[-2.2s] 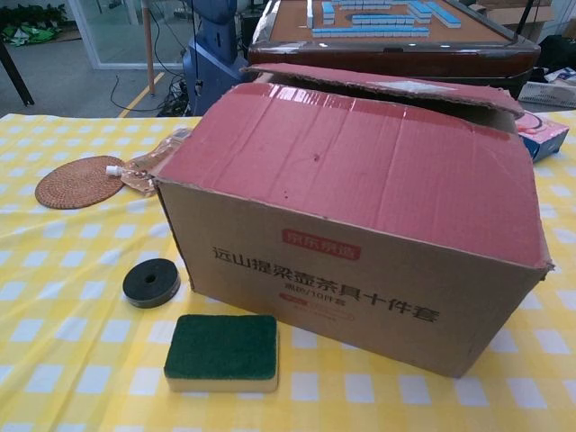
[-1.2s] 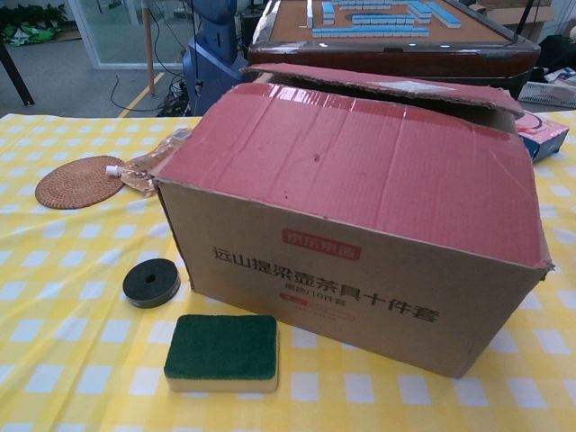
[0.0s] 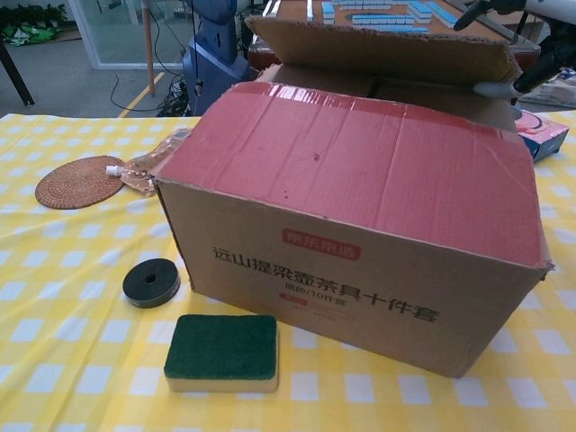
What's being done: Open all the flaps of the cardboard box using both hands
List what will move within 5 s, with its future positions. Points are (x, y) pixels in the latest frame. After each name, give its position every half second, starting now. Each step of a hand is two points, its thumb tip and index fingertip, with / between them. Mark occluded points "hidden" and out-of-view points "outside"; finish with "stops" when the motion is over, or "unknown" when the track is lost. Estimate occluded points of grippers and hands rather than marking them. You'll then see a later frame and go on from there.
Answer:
cardboard box with red flaps: (355, 200) (356, 191) (355, 198) (353, 216) (353, 216) (353, 216) (353, 216) (355, 211) (360, 192) (360, 178) (349, 175)
right robot hand: (475, 88)/(450, 0) (489, 26)/(475, 0) (499, 31)/(485, 0) (518, 42)/(494, 0) (555, 46)/(506, 19) (571, 74)/(479, 101) (549, 75)/(469, 121) (539, 69)/(462, 106) (569, 24)/(473, 59) outside outside

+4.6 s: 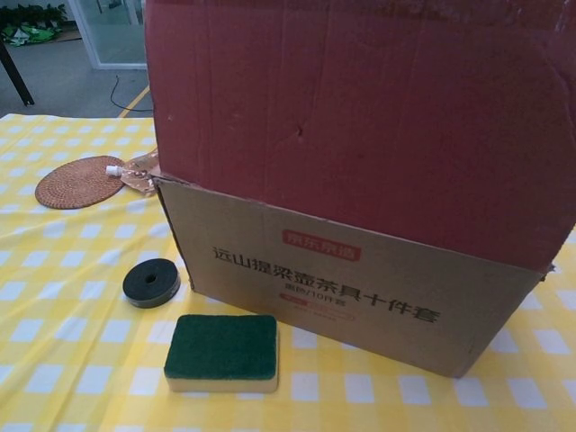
cardboard box with red flaps: (360, 175) (347, 175) (342, 217) (338, 250) (338, 250) (338, 250) (338, 250) (338, 250) (338, 250) (332, 248) (331, 243)
left robot hand: outside outside outside outside (64, 174)/(137, 93) (208, 186)/(278, 140) (294, 194)/(351, 160) (323, 189)/(350, 177) (332, 185)/(331, 193) (320, 167)/(320, 178) (288, 79)/(285, 102)

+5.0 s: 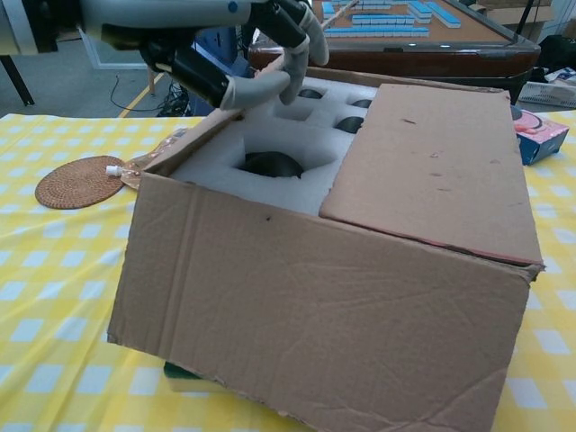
cardboard box with red flaps: (331, 243) (327, 234) (324, 231) (320, 229) (317, 240) (326, 247) (331, 249) (331, 249) (331, 249) (334, 249) (345, 250)
left robot hand: (288, 79)/(285, 102) (225, 0)/(242, 22) (182, 0)/(203, 17) (144, 0)/(167, 13) (118, 0)/(149, 11) (91, 8)/(117, 22) (32, 28)/(49, 41) outside outside outside outside
right robot hand: outside outside outside outside outside outside (540, 0)/(477, 45) (457, 21)/(405, 73) (388, 56)/(350, 110) (381, 79)/(350, 130) (396, 84)/(364, 134)

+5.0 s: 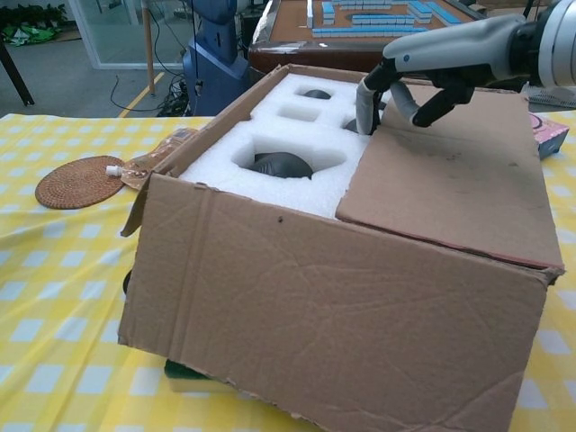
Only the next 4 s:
cardboard box with red flaps: (345, 250) (351, 248) (355, 246) (356, 245) (356, 245) (356, 248) stops
right robot hand: (396, 84)/(364, 134) (425, 35)/(383, 93) (454, 3)/(403, 59) outside outside outside outside outside outside

